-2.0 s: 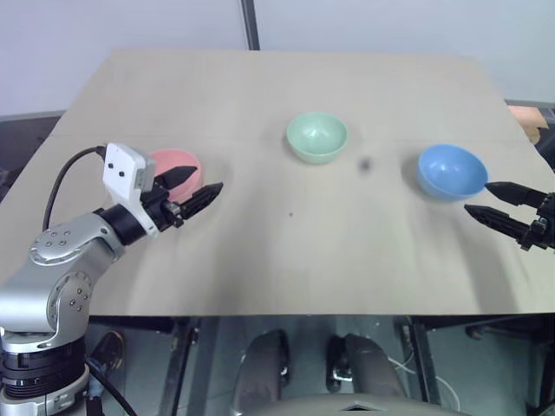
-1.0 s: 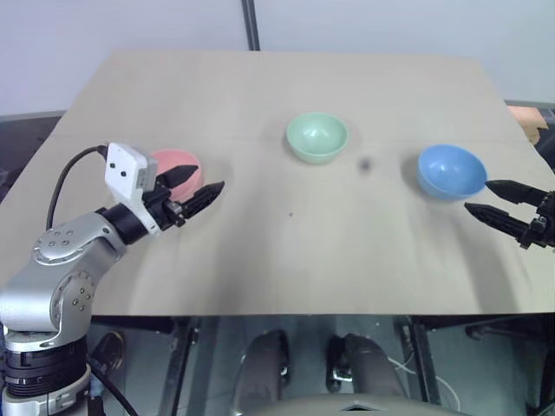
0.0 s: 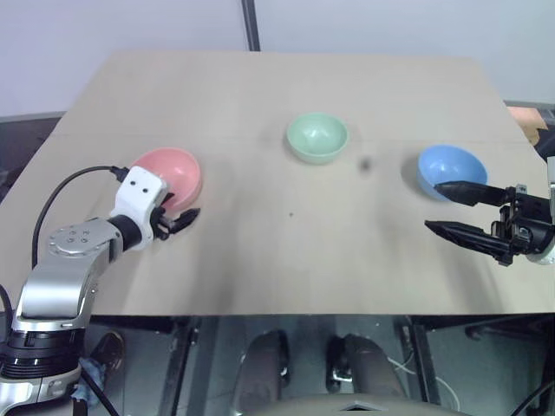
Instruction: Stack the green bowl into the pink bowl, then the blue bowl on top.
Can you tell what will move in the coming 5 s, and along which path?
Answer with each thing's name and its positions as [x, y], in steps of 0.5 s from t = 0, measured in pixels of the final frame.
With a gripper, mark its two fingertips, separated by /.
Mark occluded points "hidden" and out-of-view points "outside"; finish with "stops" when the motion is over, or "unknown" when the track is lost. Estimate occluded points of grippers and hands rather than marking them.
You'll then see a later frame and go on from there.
pink bowl: [166, 179] [170, 177] [218, 181] [301, 205] [319, 211] stops
green bowl: [317, 138] [317, 138] [317, 138] [317, 138] [317, 138] [317, 138] [317, 138] [317, 138] [320, 112] [336, 89] [330, 174]
left gripper: [174, 194]/[200, 209] [198, 195]/[206, 201] [234, 200]/[239, 205] [298, 234]/[297, 242] [316, 213]/[311, 235] [322, 144]/[313, 196] [314, 120]/[312, 163] [316, 139]/[312, 170] [317, 129]/[314, 146] [318, 120]/[316, 127] [307, 200]/[305, 208]
right gripper: [434, 186]/[424, 223] [438, 183]/[427, 218] [440, 181]/[428, 216] [440, 180]/[428, 214] [440, 178]/[427, 213] [440, 178]/[427, 212] [442, 175]/[429, 209] [447, 171]/[431, 205] [448, 169]/[432, 203] [447, 168]/[431, 203] [441, 171]/[423, 205]

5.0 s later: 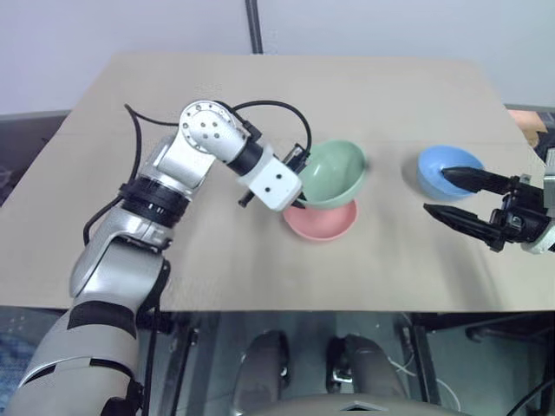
green bowl: [330, 174] [330, 184] [327, 192] [324, 200] [323, 205] stops
blue bowl: [452, 172] [452, 172] [452, 172] [452, 172] [452, 172] [452, 172] [417, 164] [347, 182] [329, 182] [319, 204] [319, 204]
left gripper: [307, 200]/[305, 208] [314, 205]/[306, 215] [285, 184]/[283, 200] [256, 163]/[259, 185] [219, 152]/[227, 178] [207, 151]/[215, 177] [206, 153]/[213, 179] [209, 151]/[216, 177] [213, 153]/[219, 179] [216, 150]/[222, 176] [212, 168]/[220, 191]
right gripper: [441, 171]/[423, 205] [440, 171]/[424, 204] [437, 169]/[420, 199] [434, 167]/[416, 194] [432, 169]/[413, 192] [433, 193]/[422, 205] [408, 181]/[395, 192] [354, 209]/[343, 225] [326, 206]/[323, 224] [330, 172]/[327, 210] [439, 172]/[428, 201]

